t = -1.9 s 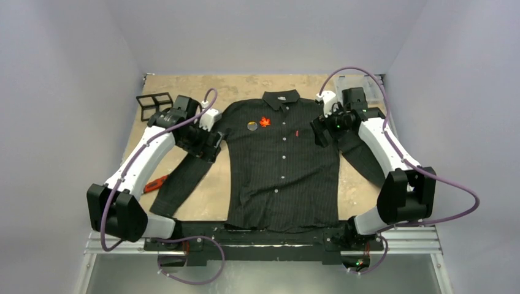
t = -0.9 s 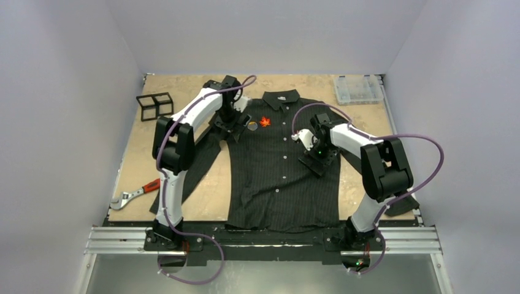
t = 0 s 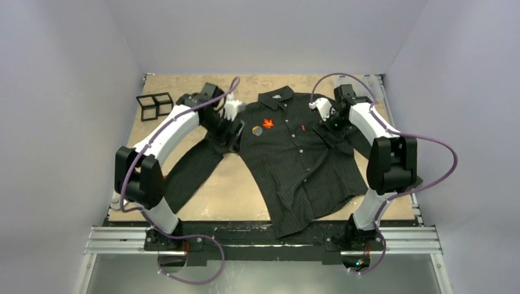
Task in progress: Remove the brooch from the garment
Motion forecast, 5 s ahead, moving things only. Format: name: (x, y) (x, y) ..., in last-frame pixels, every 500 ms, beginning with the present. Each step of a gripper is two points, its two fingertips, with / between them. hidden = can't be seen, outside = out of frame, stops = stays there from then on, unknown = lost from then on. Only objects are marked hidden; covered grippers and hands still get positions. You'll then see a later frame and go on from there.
round brooch: (257, 131) (257, 131) (257, 131) hidden hidden (241, 166) stops
dark pinstriped shirt: (291, 159) (291, 159) (291, 159) (291, 159) (289, 162) (288, 169) stops
red maple leaf brooch: (268, 123) (268, 123) (268, 123) hidden hidden (247, 153) stops
robot's left gripper: (223, 146)/(239, 153) (218, 136)/(236, 137) (199, 169)/(218, 167) (178, 137)/(199, 135) (168, 139)/(188, 131) (181, 153)/(197, 142) (223, 155)/(230, 150) (233, 164)/(237, 161) (233, 171)/(237, 168) (234, 169)/(238, 166) (240, 165)/(243, 163)
robot's right gripper: (329, 147)/(342, 133) (304, 144)/(317, 132) (269, 120)/(284, 113) (220, 143)/(231, 136) (214, 160)/(223, 151) (215, 197)/(219, 185) (253, 144)/(258, 138) (251, 156)/(252, 155) (245, 167)/(246, 167) stops

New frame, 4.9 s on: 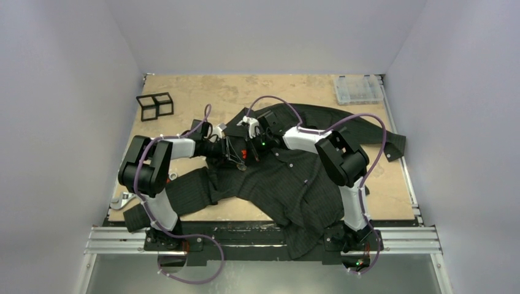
round brooch: (241, 166) (245, 161) (247, 160) (247, 161) hidden (244, 149) (245, 150) (245, 151) (245, 151) (246, 152) (243, 147)
robot's left gripper: (239, 166)/(243, 163) (243, 159)/(243, 159) (244, 158)/(245, 157) (245, 159)/(245, 158) (245, 160)/(245, 159) (234, 156)/(239, 143) (218, 145)/(226, 139) (233, 154)/(239, 148) (242, 151)/(245, 147) (244, 150)/(245, 148) (241, 143)/(241, 142)
robot's right gripper: (245, 164)/(246, 163) (261, 157)/(266, 152) (251, 167)/(254, 157) (245, 166)/(247, 157) (247, 162)/(247, 159) (247, 159)/(247, 159) (245, 148)/(245, 148) (246, 152)/(246, 152) (246, 151)/(246, 151) (246, 155)/(247, 149) (256, 155)/(265, 137)

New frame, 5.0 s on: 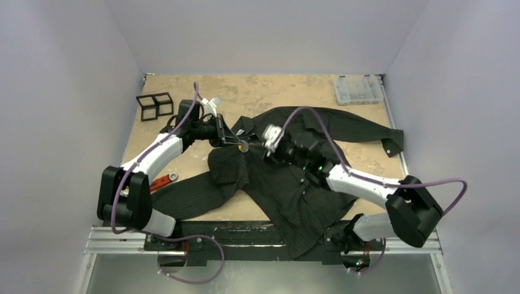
round brooch: (243, 146) hidden hidden hidden (264, 150) (265, 151) (265, 154) (265, 155) (265, 157) (265, 154) (264, 152)
robot's left gripper: (240, 142)/(241, 142) (249, 157)/(250, 157) (256, 154)/(257, 155) (259, 154)/(259, 155) (237, 137)/(250, 153) (254, 148)/(258, 160) (259, 148)/(260, 156) (260, 149)/(261, 154) stops
robot's right gripper: (258, 150)/(268, 133) (265, 143)/(276, 144) (258, 151)/(265, 156) (258, 152)/(259, 152) (265, 152)/(265, 152) (269, 151)/(269, 151) (267, 153)/(267, 153) (265, 155)/(265, 155) (265, 155)/(265, 155) (264, 160)/(266, 152) (266, 161)/(267, 155)

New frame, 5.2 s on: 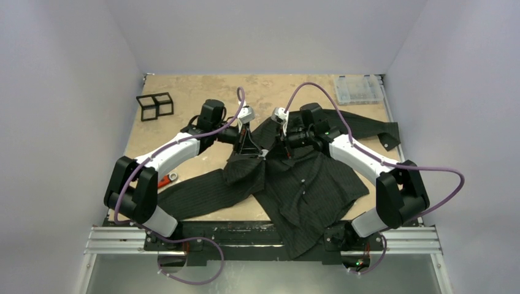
robot's left gripper: (263, 151)/(263, 152) (262, 151)/(262, 152) (260, 148)/(261, 155) (266, 150)/(267, 153) (265, 148)/(266, 153) (263, 146)/(265, 153) (264, 146)/(266, 155) (266, 148)/(267, 151) (262, 143)/(267, 151) (253, 141)/(258, 154) (250, 155)/(254, 165)
robot's right gripper: (265, 157)/(266, 155) (266, 158)/(266, 157) (265, 157)/(265, 157) (266, 157)/(266, 157) (266, 157)/(266, 157) (266, 156)/(266, 156) (266, 156)/(266, 156) (267, 155)/(267, 155) (268, 153)/(268, 152) (273, 146)/(273, 146) (266, 149)/(266, 149)

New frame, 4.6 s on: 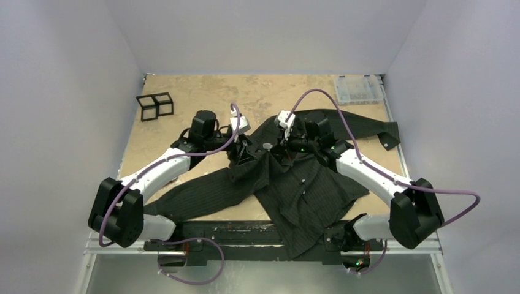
round brooch: (267, 146) (263, 147) (259, 151) (266, 141) (266, 135) (261, 139) (259, 141) (257, 141) (258, 139) stops
robot's left gripper: (252, 144)/(257, 157) (252, 159)/(253, 163) (253, 159)/(253, 160) (248, 169)/(248, 169) (239, 143)/(245, 158) (251, 130)/(253, 148) (255, 135)/(257, 148) (257, 135)/(259, 146) (259, 138)/(259, 142) stops
robot's right gripper: (271, 149)/(271, 149) (265, 149)/(265, 149) (263, 154)/(263, 154) (266, 147)/(266, 147) (268, 136)/(268, 136) (264, 142)/(264, 142) stops

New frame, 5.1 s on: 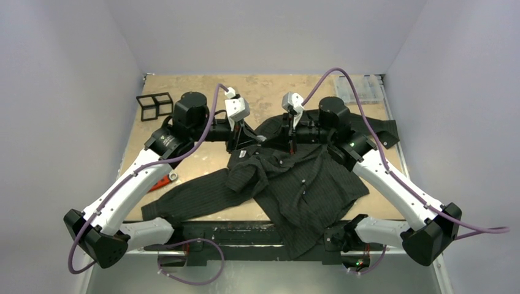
round brooch: (261, 139) (261, 141) (257, 143) (251, 135) (245, 144) (243, 147) (242, 146) (236, 142) (225, 134) hidden hidden
robot's left gripper: (261, 138)/(262, 140) (262, 140)/(263, 143) (246, 130)/(250, 148) (223, 129)/(228, 144) (236, 139)/(237, 149) (238, 144)/(238, 148) (239, 146)/(239, 149) (239, 146)/(240, 147) (202, 125)/(203, 126) (153, 111)/(154, 112) (148, 105)/(149, 106)
robot's right gripper: (261, 143)/(261, 143) (262, 146)/(262, 146) (260, 146)/(260, 146) (257, 130)/(257, 130) (246, 144)/(246, 144) (243, 143)/(243, 143) (241, 143)/(241, 143) (241, 144)/(241, 142) (245, 152)/(251, 122) (257, 146)/(268, 119) (262, 156)/(272, 130)

